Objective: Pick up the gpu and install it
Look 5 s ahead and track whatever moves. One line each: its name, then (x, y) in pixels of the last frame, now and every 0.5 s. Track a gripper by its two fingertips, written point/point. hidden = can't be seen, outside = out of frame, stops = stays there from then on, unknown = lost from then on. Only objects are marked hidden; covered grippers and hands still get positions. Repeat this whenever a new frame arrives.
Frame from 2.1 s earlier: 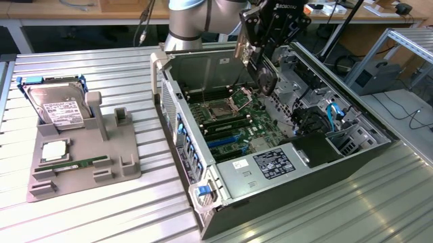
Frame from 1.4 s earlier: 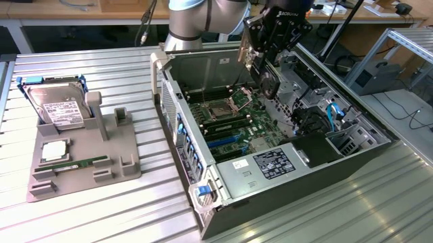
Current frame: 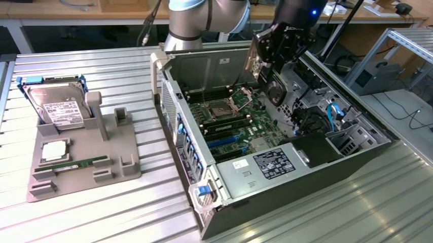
graphics card with black fan: (267, 76) (267, 80) (269, 83) (273, 84) (274, 85) (275, 85) (276, 86) (276, 86) (274, 87) (273, 88) (271, 88)
black two-finger gripper: (265, 78)/(271, 76) (265, 81)/(271, 79) (268, 84)/(274, 82) (272, 86)/(278, 84) (273, 86)/(279, 84) (274, 86)/(280, 84) (275, 86)/(281, 84) (276, 86)/(282, 84) (275, 87)/(280, 84) stops

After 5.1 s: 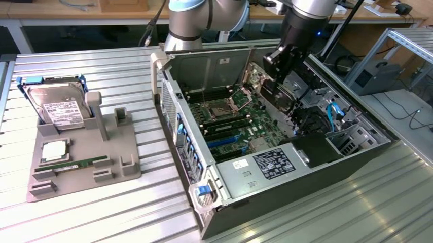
graphics card with black fan: (271, 88) (269, 89) (268, 89) (267, 90) (266, 90) (265, 90) (264, 91) (264, 92) (263, 93) stops
black two-finger gripper: (273, 87)/(277, 84) (272, 87)/(277, 83) (272, 87)/(276, 83) (272, 88)/(275, 83) (272, 88)/(274, 83) (272, 88)/(273, 83) (272, 88)/(272, 83) (272, 88)/(271, 84) (272, 89)/(270, 85) (272, 90)/(269, 86) (271, 91)/(267, 87)

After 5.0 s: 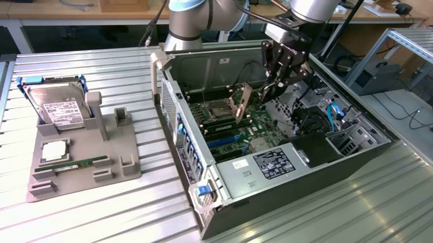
graphics card with black fan: (262, 95) (262, 96) (262, 96) (261, 95) (261, 95) (259, 96) (258, 96) (256, 97) (255, 98) stops
black two-finger gripper: (271, 91)/(267, 87) (271, 92)/(267, 88) (271, 91)/(267, 87) (271, 91)/(267, 86) (271, 91)/(268, 86) (270, 92)/(266, 87) (268, 92)/(265, 88) (267, 93)/(264, 88) (266, 94)/(263, 89) stops

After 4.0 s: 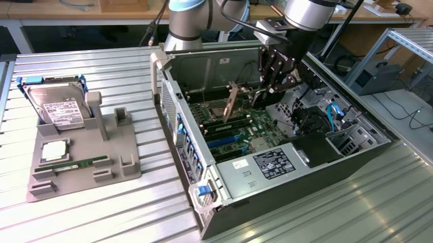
graphics card with black fan: (255, 98) (254, 99) (252, 100) (251, 100) (250, 101) (249, 102) (249, 103) stops
black two-finger gripper: (266, 94)/(263, 89) (265, 95)/(262, 90) (263, 96)/(260, 91) (262, 97)/(259, 92) (260, 98)/(258, 93) (260, 98)/(257, 94) stops

